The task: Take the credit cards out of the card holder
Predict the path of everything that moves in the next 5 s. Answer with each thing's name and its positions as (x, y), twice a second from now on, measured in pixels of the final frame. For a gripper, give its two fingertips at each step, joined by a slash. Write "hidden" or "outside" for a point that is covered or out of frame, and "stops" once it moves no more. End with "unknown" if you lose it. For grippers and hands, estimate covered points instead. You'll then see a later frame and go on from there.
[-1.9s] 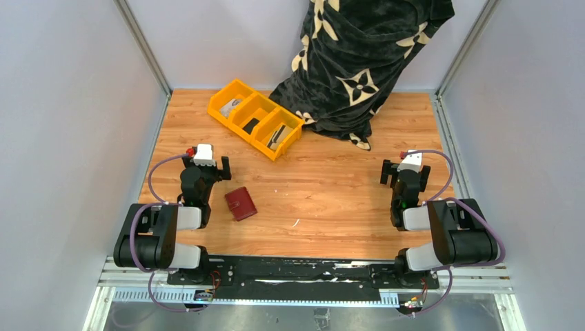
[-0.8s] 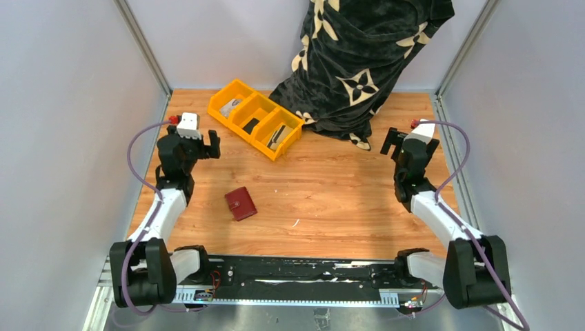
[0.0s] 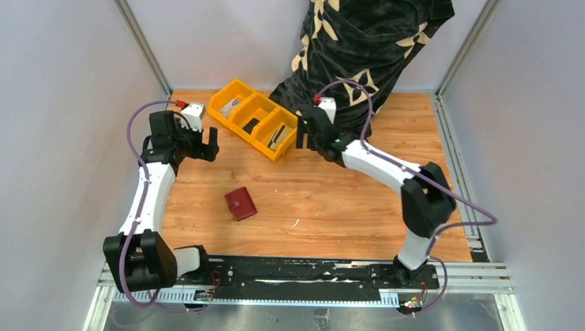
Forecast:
yellow three-compartment bin: (255, 119) (255, 119) (254, 121) (256, 146) (282, 157) (299, 159) (304, 160) stops
robot's left gripper: (193, 141)/(218, 148) (199, 152)/(222, 161) (201, 154)/(223, 164) (201, 155)/(223, 166) (205, 162)/(225, 175) (205, 166)/(225, 179) (194, 163)/(217, 173) (183, 162)/(208, 169) stops
robot's right gripper: (302, 138)/(326, 139) (283, 136)/(302, 138) (288, 136)/(294, 137) (299, 149)/(301, 149) (332, 161)/(334, 161) (347, 160)/(360, 161) (304, 155)/(327, 152) (230, 201)/(250, 187) (232, 213)/(251, 197) (234, 217)/(252, 200) (239, 216)/(253, 204)

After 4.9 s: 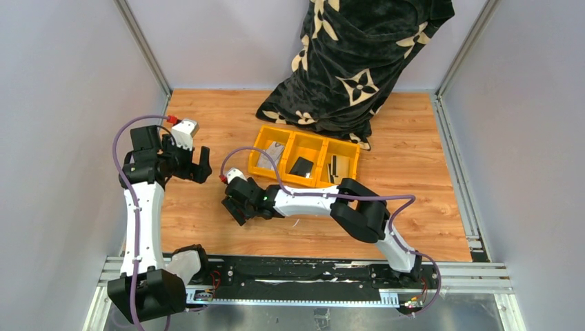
red card holder: hidden (239, 193) (238, 183) (236, 167) (235, 164) (236, 167) (237, 170) (240, 174) (241, 178) (242, 182) (245, 186)
robot's left gripper: (186, 161)/(211, 170) (194, 164)/(218, 172) (203, 166)/(224, 173) (213, 156)/(231, 164) (221, 158)/(231, 161) (224, 158)/(227, 159) (227, 162)/(229, 163) (230, 166)/(232, 169) (228, 164)/(234, 173) (228, 164)/(236, 178) (231, 171)/(235, 180)
robot's right gripper: (238, 217)/(253, 203) (245, 217)/(258, 204) (236, 198)/(249, 185) (233, 183)/(246, 169) (230, 182)/(244, 167) (225, 183)/(242, 164) (252, 167)/(262, 149) (247, 181)/(247, 170) (245, 177)/(245, 177) (244, 176)/(244, 175) (248, 185)/(248, 184)

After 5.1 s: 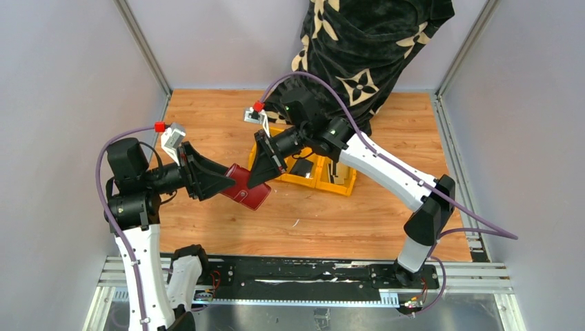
red card holder: (245, 187) (240, 179) (236, 168) (229, 157) (224, 146) (221, 145) (221, 145) (225, 144) (229, 147) (235, 159) (241, 174)
robot's left gripper: (231, 171)/(235, 180) (234, 173)/(236, 176) (230, 164)/(232, 166) (225, 156)/(228, 157) (221, 147)/(223, 148) (217, 144)/(220, 144) (218, 145)/(220, 145) (218, 140)/(221, 141) (223, 141)/(225, 142) (230, 153)/(231, 155) (236, 170)/(238, 172)
robot's right gripper: (247, 185)/(247, 183) (241, 182)/(241, 174) (246, 177)/(251, 156) (223, 180)/(237, 166) (219, 160)/(234, 154) (218, 154)/(226, 151) (223, 156)/(223, 156) (233, 183)/(248, 171) (245, 156)/(258, 147) (242, 166)/(240, 151) (239, 178)/(236, 173)

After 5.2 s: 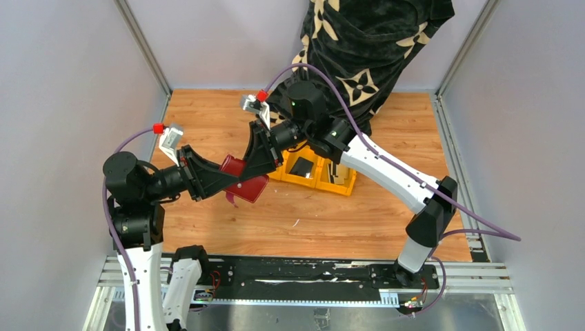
red card holder: (243, 179) (245, 178) (246, 168) (249, 159) (248, 157) (249, 159) (246, 169) (210, 193) (221, 202) (232, 212) (236, 201)
robot's left gripper: (237, 172)/(238, 175) (231, 161)/(240, 173) (233, 167)/(239, 175) (230, 164)/(233, 166) (227, 157)/(229, 159) (228, 155)/(229, 156) (226, 159)/(226, 159) (217, 161)/(217, 161) (222, 171)/(222, 171) (225, 180)/(225, 180) (215, 170)/(236, 204)
robot's right gripper: (239, 179)/(238, 176) (242, 178)/(242, 174) (246, 162)/(246, 158) (251, 154)/(251, 152) (250, 154)/(249, 151) (249, 155)/(248, 153) (255, 156)/(253, 147) (272, 157)/(273, 138) (251, 197)/(248, 168) (230, 206)/(226, 190) (235, 191)/(235, 191)

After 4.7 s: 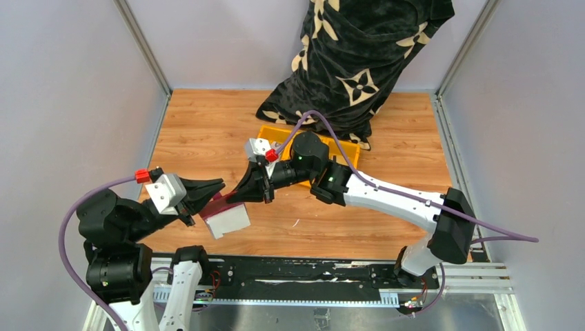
red card holder: (225, 213) (241, 196) (240, 197) (234, 196) (234, 188) (235, 180) (235, 182) (233, 181) (234, 181) (239, 183) (246, 181)
robot's left gripper: (225, 182)/(225, 182) (216, 173)/(237, 206) (223, 178)/(237, 204) (233, 191)/(233, 192) (231, 172)/(231, 172) (234, 175)/(234, 175) (234, 177)/(234, 177) (234, 178)/(234, 178) (234, 179)/(234, 179) (234, 178)/(234, 178) (225, 155)/(236, 173)
robot's right gripper: (226, 199)/(226, 199) (247, 185)/(247, 185) (251, 195)/(251, 195) (238, 191)/(238, 190) (254, 201)/(248, 183) (260, 204)/(254, 182) (258, 201)/(256, 175) (248, 195)/(249, 168) (242, 185)/(244, 154) (240, 173)/(240, 172) (253, 165)/(253, 165)

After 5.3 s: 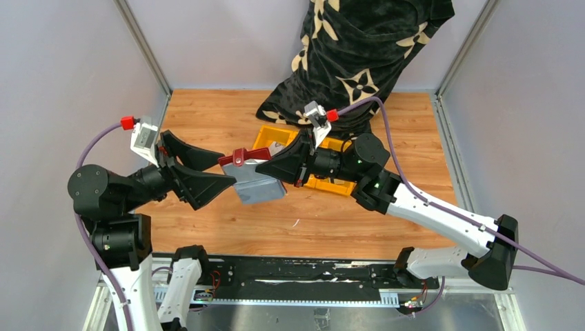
red card holder: (252, 176) (248, 176) (239, 176) (235, 171) (236, 168) stops
robot's left gripper: (225, 155)/(235, 175) (226, 164)/(236, 182) (231, 173)/(233, 177) (231, 166)/(231, 166) stops
robot's right gripper: (256, 166)/(256, 166) (253, 165)/(253, 165) (240, 164)/(240, 164) (251, 191)/(246, 182) (259, 198)/(256, 192) (260, 195)/(258, 189) (257, 187)/(257, 179) (258, 192)/(257, 182) (259, 190)/(259, 185) (260, 185)/(260, 176) (255, 177)/(254, 166)

